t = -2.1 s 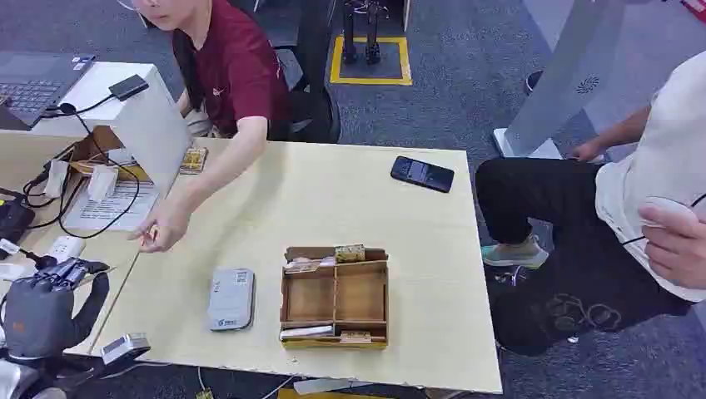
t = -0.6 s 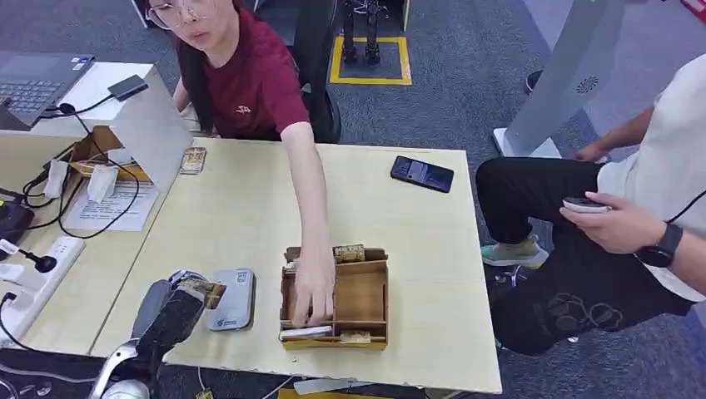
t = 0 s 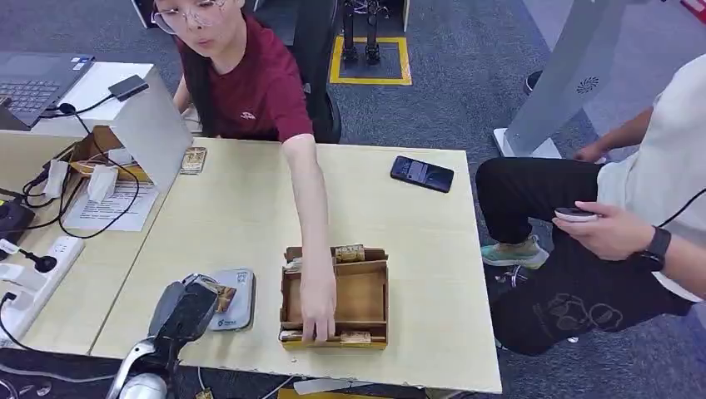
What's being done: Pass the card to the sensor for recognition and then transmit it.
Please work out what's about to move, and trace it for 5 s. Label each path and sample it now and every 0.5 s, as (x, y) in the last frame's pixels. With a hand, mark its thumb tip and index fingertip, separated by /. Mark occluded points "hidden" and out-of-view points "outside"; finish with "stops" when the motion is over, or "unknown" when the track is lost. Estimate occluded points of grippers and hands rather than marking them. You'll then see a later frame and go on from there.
gold printed card: (217, 296) (219, 300) (209, 298) (193, 283) (167, 251) (141, 218) (132, 201) (181, 196) (219, 193) (227, 190) (229, 190)
round white controller: (577, 215) (569, 227) (583, 215) (588, 202) (581, 188) (574, 173) (571, 171) (635, 158) hidden hidden hidden
left robot hand: (214, 298)/(216, 284) (218, 298)/(218, 287) (212, 299)/(209, 284) (197, 286)/(193, 271) (169, 252)/(165, 240) (142, 219)/(137, 209) (134, 204)/(125, 191) (149, 214)/(97, 181) (188, 258)/(133, 208) (234, 322)/(220, 263) (263, 348)/(270, 291)
human hand on the left: (302, 326)/(308, 339) (271, 223)/(268, 234) (242, 187)/(235, 199) (215, 167)/(210, 181) (192, 172)/(196, 188) (169, 177)/(182, 196) (148, 184)/(155, 201) (191, 187)/(191, 198) (241, 203)/(248, 212) (278, 229)/(291, 238) (290, 238)/(307, 247)
human hand with watch on the right: (576, 204)/(553, 219) (568, 215)/(547, 231) (586, 204)/(555, 217) (593, 192)/(559, 202) (582, 179)/(555, 186) (572, 166)/(552, 171) (574, 165)/(549, 169) (626, 148)/(609, 166) (648, 146)/(643, 170) (635, 165)/(633, 184) (621, 167)/(620, 183)

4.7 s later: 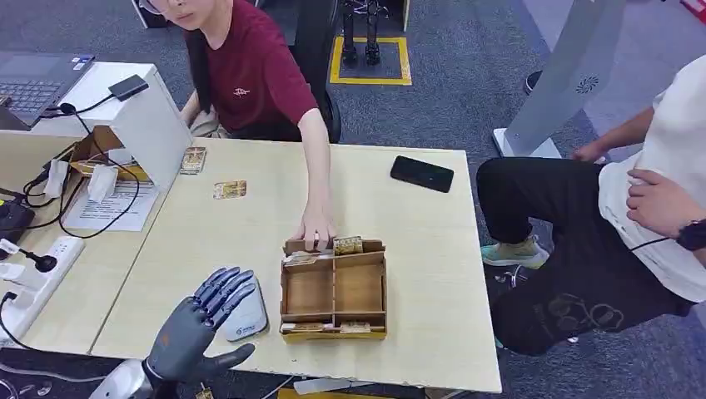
gold printed card: (307, 327) (301, 325) (298, 323) (298, 323) (298, 323) (298, 323) (300, 325) (300, 325) (284, 290) (248, 260) (213, 230)
grey card reader: (242, 306) (242, 306) (242, 306) (240, 300) (237, 285) (234, 269) stops
left robot hand: (253, 347)/(255, 285) (271, 349)/(280, 294) (284, 350)/(300, 299) (289, 347)/(306, 298) (288, 344)/(305, 297) (288, 342)/(304, 295) (284, 328)/(286, 319) (285, 328)/(287, 319) (269, 289)/(274, 281) (235, 259)/(239, 251) (201, 230)/(204, 221)
human hand on the left: (292, 239)/(309, 248) (288, 237)/(306, 247) (257, 242)/(270, 257) (223, 250)/(233, 269) (247, 247)/(271, 260) (271, 245)/(309, 250) (276, 245)/(303, 247) (276, 245)/(303, 249) (271, 245)/(304, 244) (244, 229)/(265, 237) (217, 212)/(226, 230)
human hand with watch on the right: (630, 172)/(629, 190) (615, 164)/(614, 178) (600, 160)/(601, 173) (592, 162)/(594, 176) (593, 166)/(595, 178) (593, 170)/(597, 181) (596, 170)/(598, 182) (665, 108)/(661, 129) (657, 112)/(654, 132) (635, 126)/(631, 147) (612, 140)/(607, 161)

